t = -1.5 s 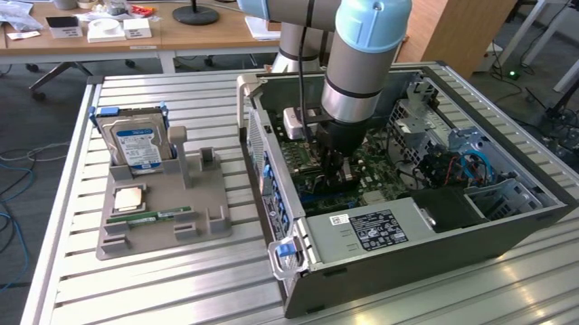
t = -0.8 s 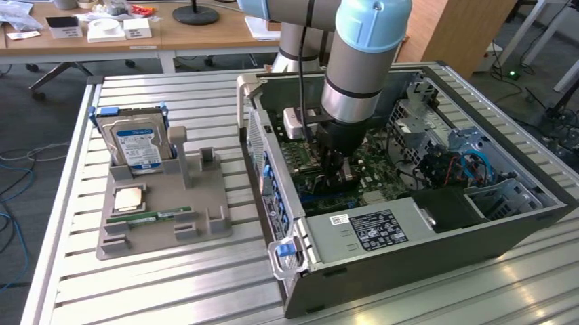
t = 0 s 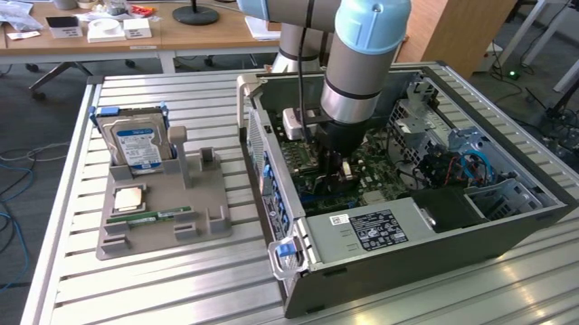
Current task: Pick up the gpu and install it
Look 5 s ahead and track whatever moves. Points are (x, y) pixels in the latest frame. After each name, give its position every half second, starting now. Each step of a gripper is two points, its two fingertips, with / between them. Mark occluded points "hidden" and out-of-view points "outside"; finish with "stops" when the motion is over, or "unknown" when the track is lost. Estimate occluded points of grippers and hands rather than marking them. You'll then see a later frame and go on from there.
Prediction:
gripper: (322, 174)/(327, 190) (321, 170)/(329, 193) (321, 169)/(329, 192) (322, 164)/(331, 187) (324, 158)/(333, 181) (326, 150)/(336, 173) (328, 143)/(338, 167) (330, 137)/(340, 160) (332, 131)/(342, 154) stops

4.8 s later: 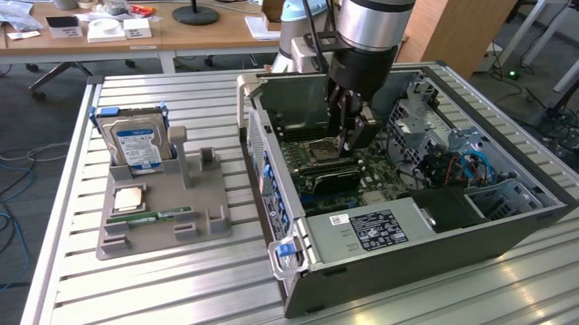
gripper: (332, 131)/(342, 154) (332, 131)/(342, 154) (333, 135)/(341, 152) (335, 139)/(339, 148) (336, 143)/(337, 144) (337, 143)/(337, 144) (337, 143)/(337, 144) (338, 143)/(338, 143) (337, 143)/(337, 143) (336, 146)/(336, 146) (335, 149)/(335, 149)

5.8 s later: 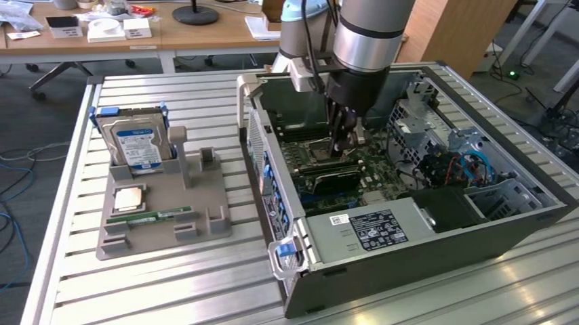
gripper: (334, 153)/(334, 153) (333, 155)/(333, 155) (333, 155)/(333, 155) (332, 158)/(332, 159) (331, 161)/(331, 161) (331, 161)/(331, 162) (331, 162)/(331, 162) (330, 163)/(330, 163) (330, 165)/(330, 166) stops

